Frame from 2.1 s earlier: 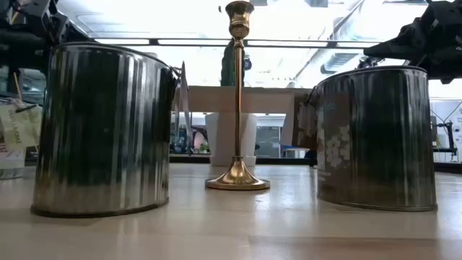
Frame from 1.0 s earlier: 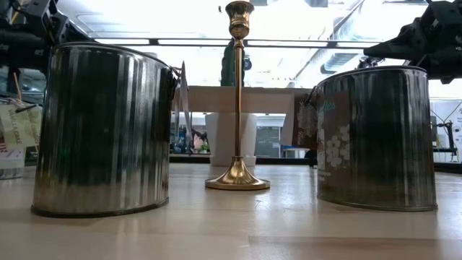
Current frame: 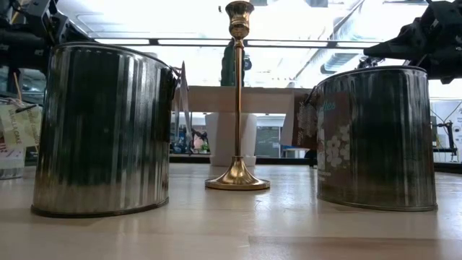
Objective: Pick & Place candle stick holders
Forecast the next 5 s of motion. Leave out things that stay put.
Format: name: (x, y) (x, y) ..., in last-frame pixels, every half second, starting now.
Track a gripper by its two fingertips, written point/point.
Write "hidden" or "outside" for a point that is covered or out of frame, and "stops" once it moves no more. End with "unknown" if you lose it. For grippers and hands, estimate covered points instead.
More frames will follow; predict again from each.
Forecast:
robot's right gripper: (362, 57)/(352, 80) (362, 57)/(352, 80) (362, 57)/(352, 80) (362, 57)/(352, 80) (362, 57)/(352, 80) (365, 51)/(357, 82) (384, 47)/(390, 79) (441, 43)/(446, 71) outside outside outside

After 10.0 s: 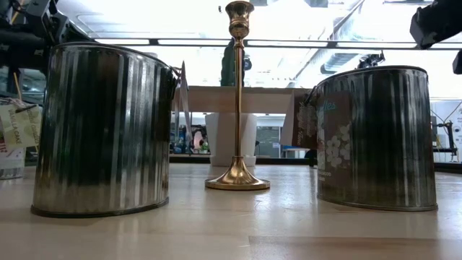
robot's right gripper: outside outside (423, 34)/(424, 34) (380, 33)/(380, 33) (400, 77)/(405, 85) (371, 106)/(396, 116) (361, 125)/(385, 129) (354, 136)/(378, 135) (370, 140)/(398, 141) (369, 139)/(391, 139) (351, 134)/(378, 134)

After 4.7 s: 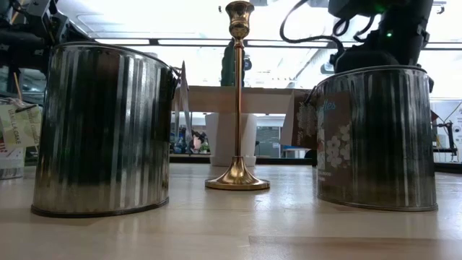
ribbed tin candle with red label: hidden hidden hidden hidden (398, 138) (408, 130) (409, 118) (360, 56) (320, 31) (305, 49) (298, 73)
robot's right gripper: (361, 136)/(385, 136) (348, 140)/(376, 138) (343, 146)/(372, 144) (346, 147)/(375, 146) (364, 151)/(382, 149) (397, 137)/(400, 141) (393, 119)/(393, 129) (359, 29)/(354, 62) (316, 11)/(312, 36) (304, 47)/(300, 56) (295, 75)/(293, 78)

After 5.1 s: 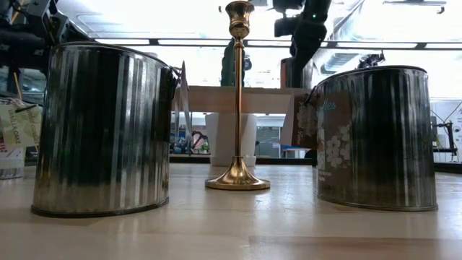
robot's right gripper: (294, 76)/(292, 80) (300, 79)/(297, 82) (302, 81)/(299, 86) (303, 81)/(300, 87) (299, 84)/(297, 90) (299, 85)/(298, 91) (299, 81)/(299, 88) (301, 75)/(301, 81) (301, 69)/(301, 75) (304, 56)/(303, 63) (314, 37)/(307, 50)

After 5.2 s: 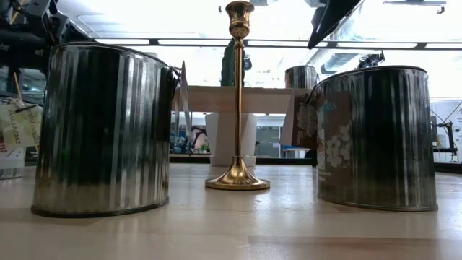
ribbed tin candle with brown floral label: (375, 139) (375, 139) (375, 139) (375, 139) (375, 139) (375, 139) (375, 139) (375, 139) (375, 139) (379, 138) (387, 137)
robot's right gripper: (318, 36)/(308, 49) (356, 19)/(332, 40) outside/(374, 22) outside/(396, 36) (422, 29)/(365, 76) (404, 30)/(359, 75) (396, 32)/(352, 74) (412, 35)/(344, 85) (411, 64)/(344, 101) (438, 81)/(351, 115) (436, 107)/(346, 132)

